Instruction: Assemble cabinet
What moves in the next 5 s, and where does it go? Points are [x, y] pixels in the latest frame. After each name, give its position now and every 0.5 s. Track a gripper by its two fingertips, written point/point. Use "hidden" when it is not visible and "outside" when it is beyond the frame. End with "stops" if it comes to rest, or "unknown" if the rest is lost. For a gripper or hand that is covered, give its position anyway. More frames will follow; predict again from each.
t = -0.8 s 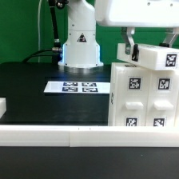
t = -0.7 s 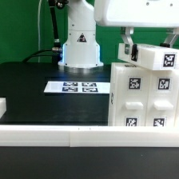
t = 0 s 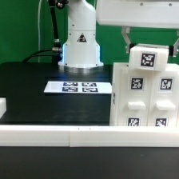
gripper: [135, 53]/[167, 55] [138, 53]/[167, 56] [144, 54]/[161, 55] [151, 54]/[156, 55] [152, 51]/[161, 52] [156, 45]/[167, 44] [150, 42]/[177, 42] [143, 42]/outside [140, 41]/outside [138, 41]/outside [141, 41]/[176, 40]

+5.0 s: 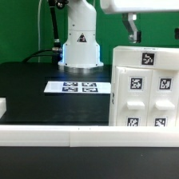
gripper: [141, 41]/[176, 40] [144, 45]/[165, 44] [145, 51]/[152, 49] [144, 53]/[150, 50] [143, 52]/[149, 50] [138, 52]/[155, 51] [133, 51]/[162, 52] [134, 50]/[167, 52] [135, 50]/[166, 53] [139, 50]/[164, 53] [144, 51]/[160, 53]

